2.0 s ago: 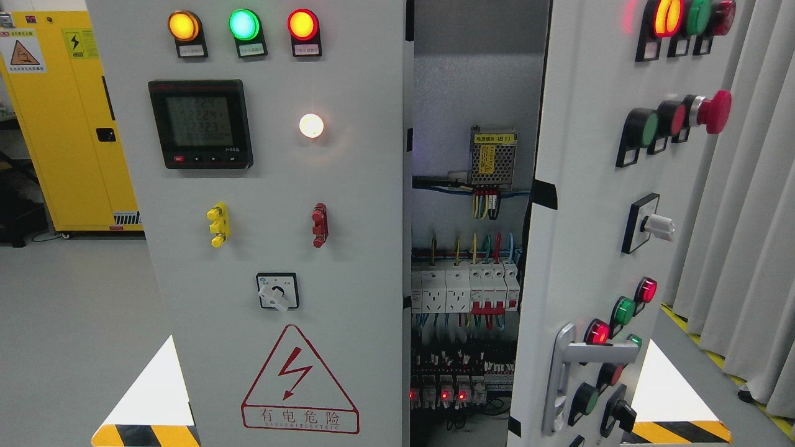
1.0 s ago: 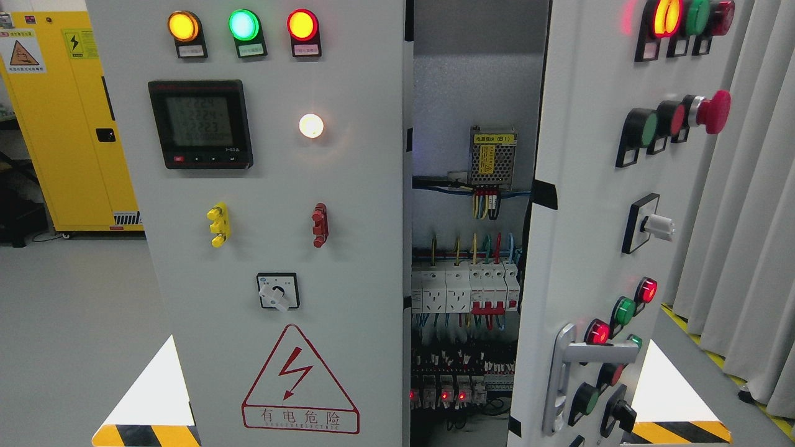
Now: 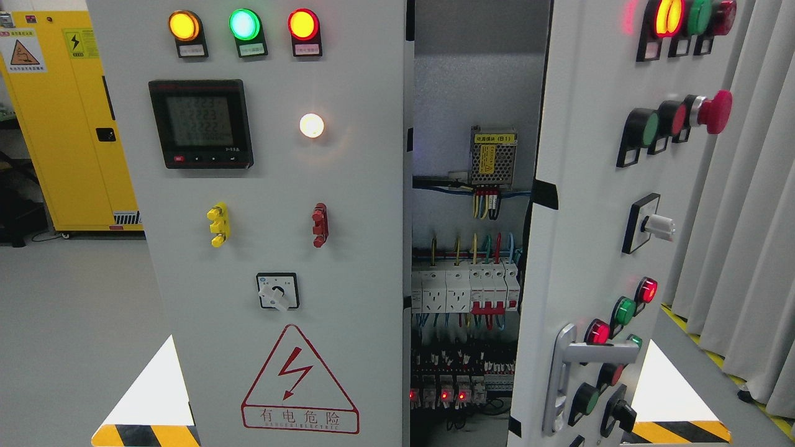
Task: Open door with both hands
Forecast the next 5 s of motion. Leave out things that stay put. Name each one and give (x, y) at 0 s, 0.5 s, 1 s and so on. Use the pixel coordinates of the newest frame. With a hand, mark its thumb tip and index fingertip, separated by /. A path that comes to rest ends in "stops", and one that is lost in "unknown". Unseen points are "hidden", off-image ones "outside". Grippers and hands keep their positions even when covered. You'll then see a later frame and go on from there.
grey cabinet door with handle and buttons: (605, 217) (605, 217) (605, 217) (605, 217) (605, 217) (605, 217) (605, 217) (605, 217) (628, 217) (679, 219) (706, 222)
left robot hand: outside outside (215, 411)/(329, 404) (233, 374)/(349, 374) (264, 311)/(382, 325) (294, 249)/(414, 276) (359, 202)/(468, 239) (432, 158)/(527, 206) (502, 146)/(586, 203) (554, 151)/(648, 215) (595, 160)/(698, 225)

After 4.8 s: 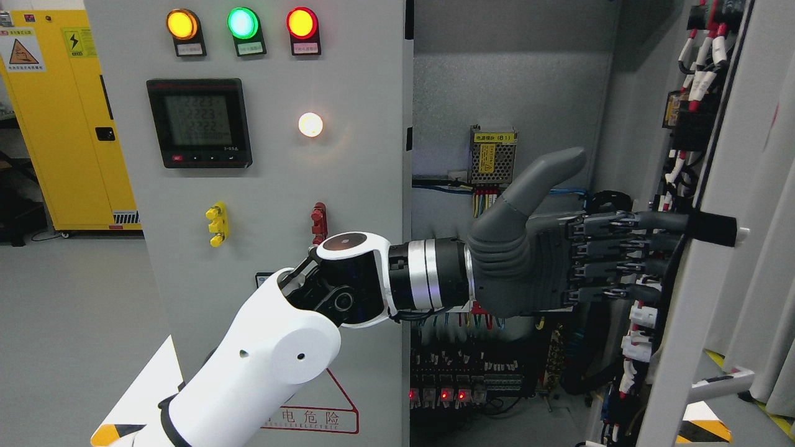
grey cabinet door with handle and buttons: (701, 221) (715, 223) (721, 232) (726, 239) (731, 242) stops
left robot hand: (581, 156)/(686, 222) (617, 166)/(717, 230) (662, 173)/(758, 234) (727, 196)/(784, 253) (792, 226)/(794, 278) (794, 229)/(794, 289) (794, 227)/(794, 289) (794, 221)/(794, 281) (794, 193)/(794, 251) (717, 194)/(744, 241) (551, 283)/(615, 304)

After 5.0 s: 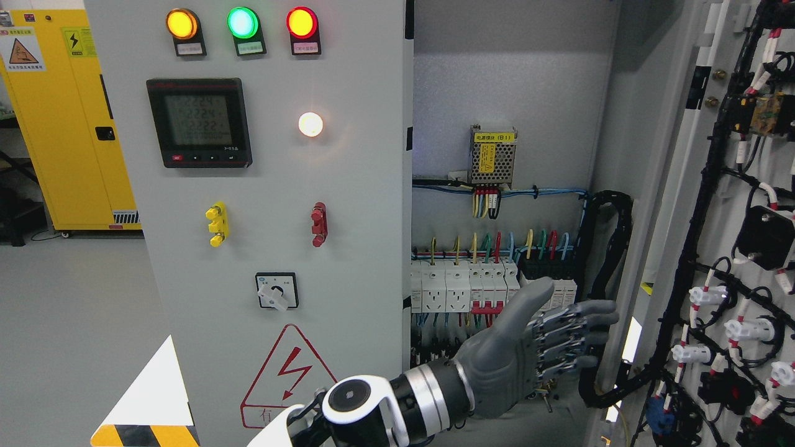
robot's left hand: (587, 327) outside outside outside outside outside outside outside outside outside outside

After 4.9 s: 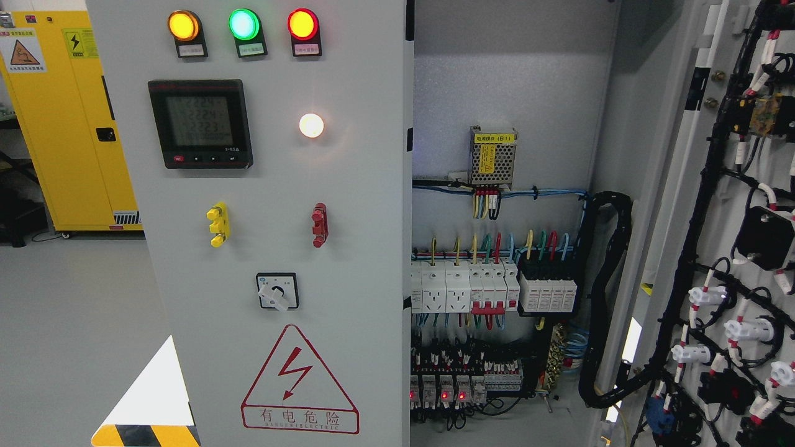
right robot hand: outside outside (522, 436)/(494, 409) (497, 374)/(470, 328) (480, 297)/(456, 264) (471, 268)/(447, 243) (463, 244)/(439, 227) (463, 237)/(429, 223) (459, 233)/(418, 221) (458, 227)/(407, 219) (455, 225)/(399, 219)

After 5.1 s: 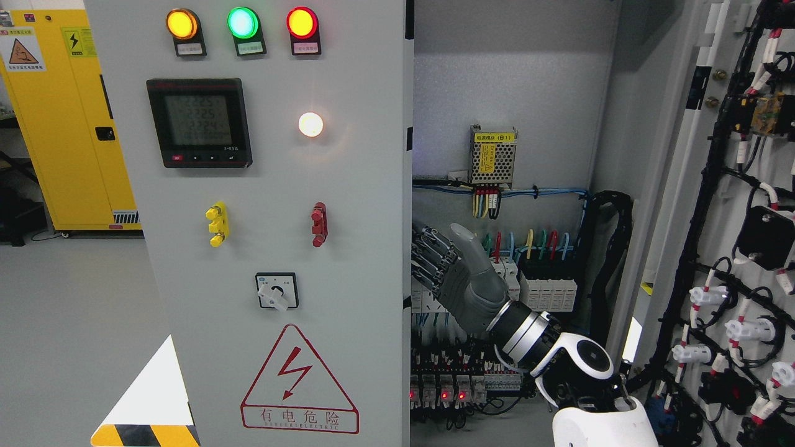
grey cabinet door with meter and warning sign: (271, 211) (271, 211) (269, 211) (267, 211) (247, 210) (166, 207) (94, 225) (76, 238) stops
right robot hand: (453, 226)/(397, 220) (451, 226)/(394, 221) (448, 225)/(391, 223) (446, 224)/(389, 224) (445, 232)/(385, 229) (434, 255)/(369, 248) (410, 283)/(340, 276) (369, 324)/(294, 322) (322, 375)/(239, 380) (256, 419)/(165, 424) (199, 446)/(106, 446)

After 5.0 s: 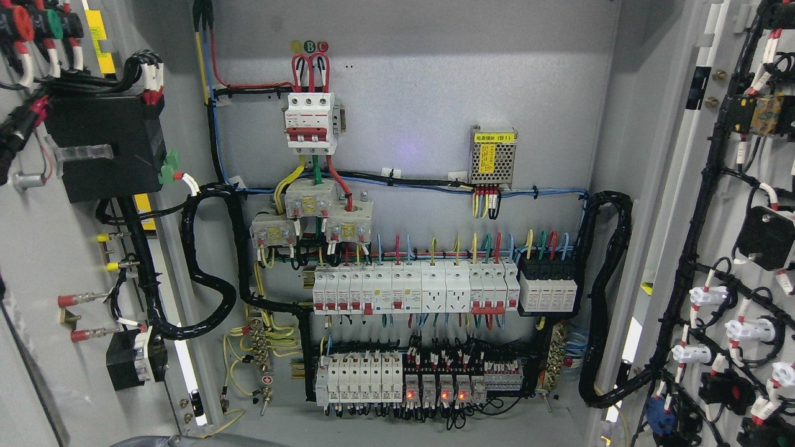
right robot hand: (199, 446)/(106, 446) outside outside outside outside outside outside (293, 441)/(230, 446) outside outside outside

